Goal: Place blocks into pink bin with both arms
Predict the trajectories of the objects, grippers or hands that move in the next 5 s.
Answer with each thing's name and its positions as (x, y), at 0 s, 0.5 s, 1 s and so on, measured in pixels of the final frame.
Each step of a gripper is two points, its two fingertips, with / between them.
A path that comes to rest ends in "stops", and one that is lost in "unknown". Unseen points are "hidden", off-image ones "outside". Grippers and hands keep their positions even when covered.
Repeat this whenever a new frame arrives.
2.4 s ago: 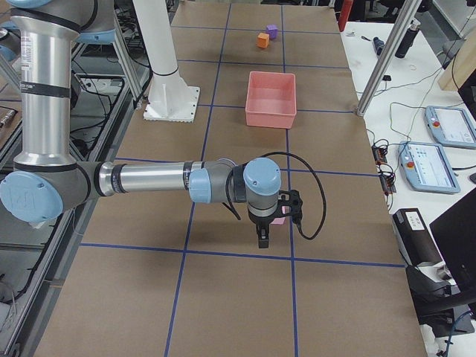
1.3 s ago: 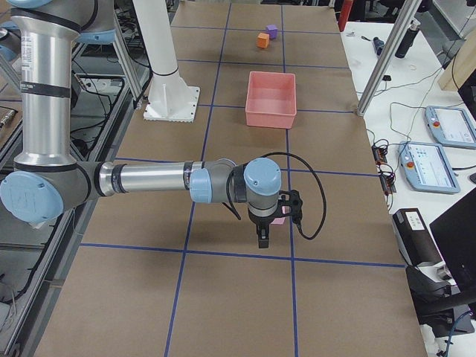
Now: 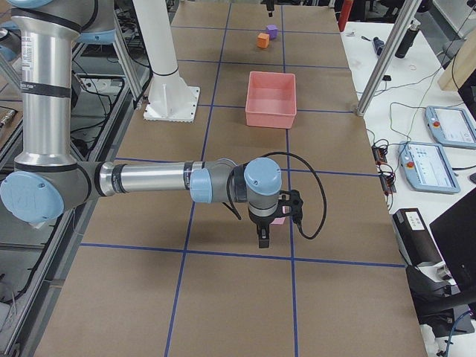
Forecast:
orange cube: (263, 40) (263, 40) (263, 40) (263, 40) (262, 41) (262, 41) (264, 41) (267, 41) (270, 42) (268, 58) (265, 79)
robot's left gripper: (273, 9)/(271, 15) (272, 22)/(270, 28) (271, 27)/(268, 34) (269, 31)/(267, 38) (266, 37)/(263, 44) (263, 39)/(261, 43) (266, 26)/(265, 29) (275, 20)/(276, 22) (267, 51)/(270, 54) (261, 75)/(263, 79) (265, 83)/(269, 89)
robot's right gripper: (261, 216)/(263, 242) (261, 215)/(263, 242) (261, 216)/(263, 242) (260, 216)/(262, 243) (260, 216)/(262, 243) (260, 215)/(262, 241) (274, 199)/(277, 224) (293, 166)/(294, 188) (284, 159)/(287, 179) (278, 158)/(282, 177) (273, 163)/(279, 181)

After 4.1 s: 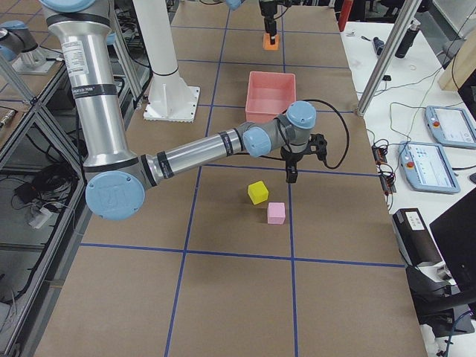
orange cube: (271, 42) (268, 62) (264, 82) (261, 102) stops
yellow cube: (258, 192) (258, 192) (258, 192) (258, 192) (259, 191) (259, 189) (259, 188) (272, 169) (280, 135) (283, 97) (280, 88)
robot's left gripper: (265, 57)/(267, 60) (261, 77)/(263, 81) (266, 82)/(270, 89) (267, 83)/(271, 91) (267, 84)/(271, 92) (266, 86)/(270, 93) (268, 83)/(272, 90) (281, 67)/(283, 74) (288, 36)/(288, 44) (290, 13)/(286, 21) (285, 3)/(284, 12)
robot's right gripper: (283, 158)/(285, 179) (277, 159)/(281, 178) (273, 164)/(279, 182) (266, 173)/(274, 190) (258, 178)/(266, 195) (253, 184)/(260, 201) (255, 182)/(260, 193) (267, 164)/(272, 176) (284, 122)/(285, 134) (279, 90)/(278, 101) (274, 79)/(274, 90)

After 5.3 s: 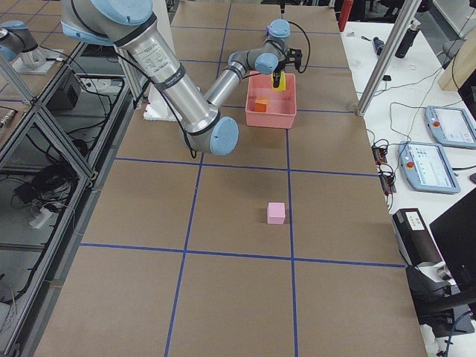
purple cube: (271, 31) (271, 31) hidden hidden hidden (271, 32) (273, 32) (280, 23) (284, 23) (282, 35) (281, 47)
yellow cube: (279, 81) (280, 82) (280, 95) (280, 103) stops
robot's left gripper: (283, 5)/(282, 13) (279, 8)/(281, 15) (276, 17)/(279, 24) (272, 22)/(275, 28) (270, 24)/(273, 31) (270, 27)/(272, 32) (272, 27)/(274, 31) (279, 20)/(282, 24) (287, 11)/(290, 15) (283, 26)/(288, 30) (279, 42)/(284, 46)
robot's right gripper: (277, 77)/(277, 87) (279, 72)/(279, 83) (280, 64)/(278, 79) (286, 55)/(284, 71) (299, 54)/(297, 71) (307, 87)/(308, 104) (313, 130)/(319, 147) (300, 169)/(309, 187) (291, 196)/(298, 215) (286, 200)/(291, 220) (281, 196)/(285, 216)

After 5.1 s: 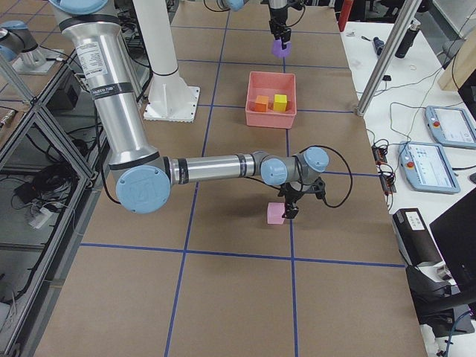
purple cube: (280, 48) (278, 55) (276, 61) (277, 65) (280, 69) (281, 80) (280, 99) (280, 112) hidden hidden hidden
pink cube: (276, 213) (275, 213) (274, 213) (274, 213) (274, 213) (275, 212) (277, 210) (281, 200) (290, 164) (300, 128) (291, 111)
robot's left gripper: (279, 43)/(284, 48) (275, 52)/(281, 57) (273, 56)/(279, 60) (273, 59)/(279, 64) (275, 62)/(281, 67) (279, 75)/(285, 79) (275, 82)/(283, 89) (275, 79)/(285, 86) (280, 62)/(287, 71) (286, 36)/(288, 45) (289, 24)/(289, 33)
robot's right gripper: (280, 197)/(284, 216) (278, 198)/(282, 217) (276, 198)/(280, 218) (272, 202)/(275, 222) (271, 203)/(274, 223) (271, 202)/(275, 222) (272, 205)/(275, 219) (280, 195)/(283, 208) (293, 167)/(295, 180) (301, 121)/(300, 133) (289, 87)/(288, 97)

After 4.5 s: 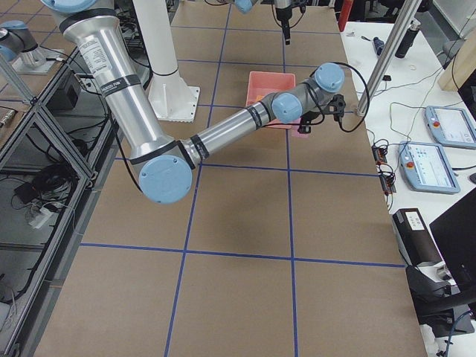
pink cube: (300, 128) (291, 110) (281, 93) (273, 79) hidden hidden hidden hidden (267, 93) stops
robot's left gripper: (286, 36)/(288, 45) (289, 24)/(289, 33) (288, 18)/(286, 27) (288, 20)/(285, 29) (284, 14)/(282, 22) (278, 12)/(276, 20) (274, 4)/(270, 13) outside/(266, 2) outside/(264, 1) stops
robot's right gripper: (300, 121)/(300, 132) (289, 86)/(288, 96) (276, 74)/(276, 83) (271, 72)/(270, 81) (270, 64)/(268, 79) (274, 79)/(272, 93) (284, 124)/(289, 139) (282, 176)/(291, 196) (283, 203)/(291, 226) (272, 231)/(279, 257) (270, 230)/(276, 257)

